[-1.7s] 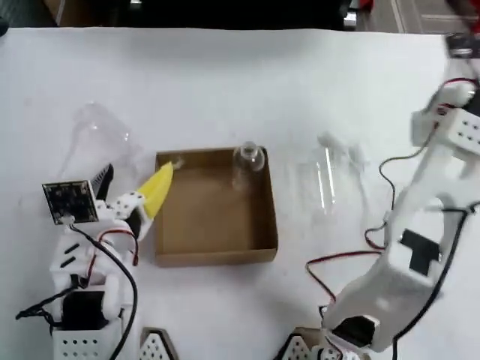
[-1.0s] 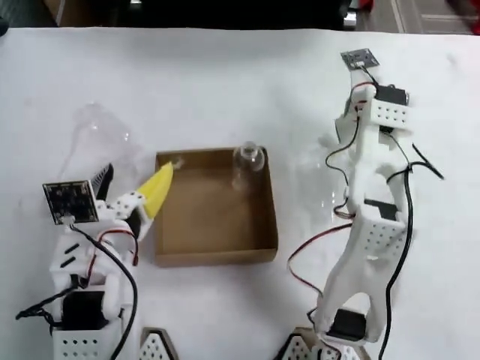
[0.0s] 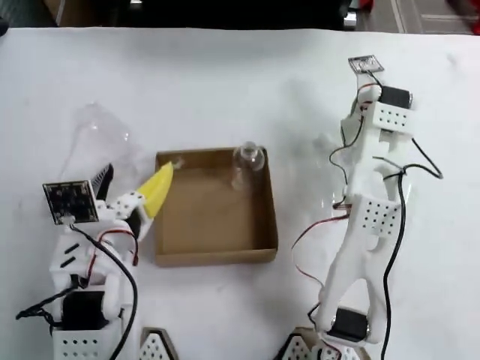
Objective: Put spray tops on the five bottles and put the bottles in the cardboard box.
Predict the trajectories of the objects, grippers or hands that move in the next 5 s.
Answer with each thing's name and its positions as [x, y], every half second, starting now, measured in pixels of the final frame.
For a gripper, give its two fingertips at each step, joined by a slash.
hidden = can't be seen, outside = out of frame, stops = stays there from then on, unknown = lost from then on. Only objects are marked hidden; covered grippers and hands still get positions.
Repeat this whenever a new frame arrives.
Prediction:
white spray top: hidden hidden hidden hidden hidden hidden hidden hidden hidden [282, 139] [245, 95]
right gripper: [349, 156]/[377, 160] [351, 156]/[370, 159] [351, 156]/[367, 159] [352, 153]/[369, 156] [356, 144]/[373, 147] [360, 135]/[377, 138] [356, 132]/[374, 134] [347, 133]/[367, 132] [337, 133]/[360, 130] [260, 124]/[283, 110] [223, 74]/[245, 61]

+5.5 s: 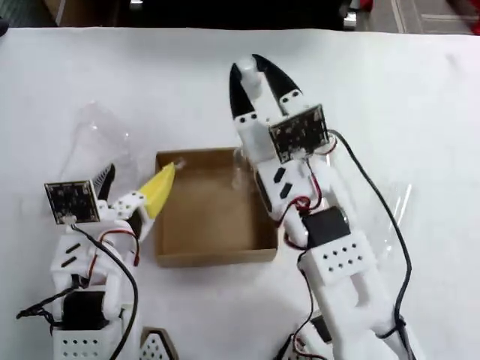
white spray top: [249, 78] [247, 76] [240, 81] [238, 89] [241, 113] [248, 132] [249, 144] stops
left gripper: [113, 164]/[173, 163] [113, 164]/[173, 163] [113, 164]/[173, 163] [113, 164]/[173, 163] [113, 164]/[173, 163] [113, 164]/[173, 163] [119, 164]/[179, 165] [123, 163]/[183, 167] [124, 163]/[182, 167] [121, 163]/[167, 165] [109, 164]/[124, 163]
right gripper: [234, 63]/[253, 54] [231, 61]/[250, 52] [225, 65]/[243, 57] [223, 68]/[242, 59] [235, 74]/[265, 58] [281, 85]/[313, 72] [335, 154]/[368, 150] [356, 202]/[386, 205] [354, 205]/[383, 209] stops

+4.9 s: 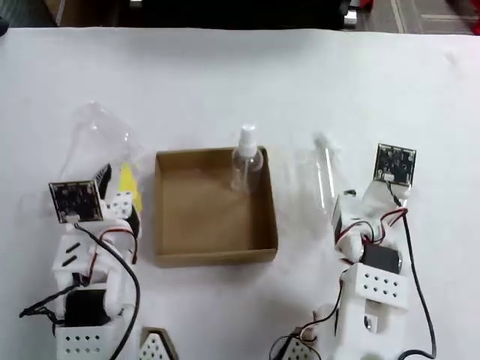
clear plastic bottle: [390, 219] [390, 219] [390, 219] [390, 219] [390, 219] [390, 219] [388, 217] [383, 210] [385, 210] stops
right gripper: [354, 205]/[383, 209] [357, 206]/[385, 210] [357, 206]/[385, 211] [359, 208]/[387, 212] [367, 224]/[394, 216] [379, 254]/[401, 238] [379, 267]/[397, 246] [364, 253]/[385, 232] [365, 237]/[389, 218] [369, 241]/[388, 213] [375, 239]/[390, 208]

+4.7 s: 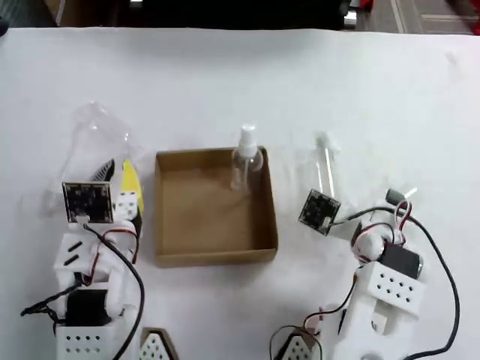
clear plastic bottle: [387, 211] [387, 211] hidden hidden hidden hidden [375, 223] hidden hidden hidden hidden
right gripper: [371, 242]/[387, 211] [379, 237]/[392, 206] [381, 237]/[391, 207] [383, 236]/[392, 207] [386, 235]/[392, 206] [388, 234]/[394, 206] [389, 232]/[397, 205] [387, 220]/[404, 194] [389, 221]/[412, 207] [395, 236]/[419, 240] [407, 233]/[431, 247]

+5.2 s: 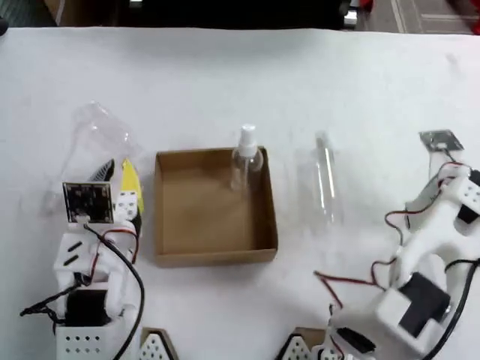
clear plastic bottle: hidden [383, 238] hidden hidden hidden hidden hidden [395, 268] stops
right gripper: [413, 227]/[437, 242] [395, 218]/[421, 229] [379, 219]/[406, 228] [375, 223]/[402, 232] [375, 224]/[402, 233] [376, 222]/[402, 231] [377, 217]/[404, 222] [359, 238]/[386, 225] [358, 251]/[383, 237] [358, 260]/[381, 242] [360, 255]/[383, 234]

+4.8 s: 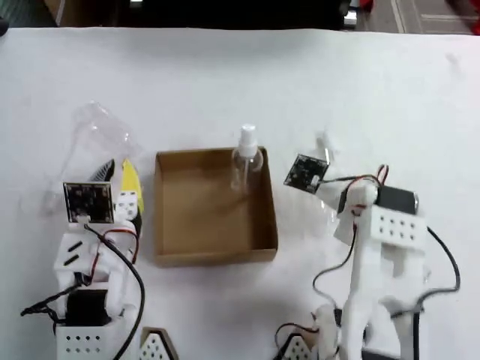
clear plastic bottle: [395, 268] [395, 268] hidden hidden hidden hidden [211, 169] [209, 155] [207, 150] [210, 152] hidden
left gripper: [114, 159]/[125, 158] [114, 159]/[125, 158] [114, 159]/[125, 158] [114, 159]/[125, 158] [114, 159]/[125, 158] [109, 157]/[120, 156] stops
right gripper: [360, 250]/[383, 229] [361, 261]/[383, 243] [361, 258]/[380, 242] [361, 248]/[377, 235] [342, 225]/[356, 213] [263, 192]/[278, 179] [185, 158]/[201, 146] [185, 138]/[199, 130] [183, 131]/[197, 124] [187, 134]/[201, 126] [188, 129]/[208, 117]

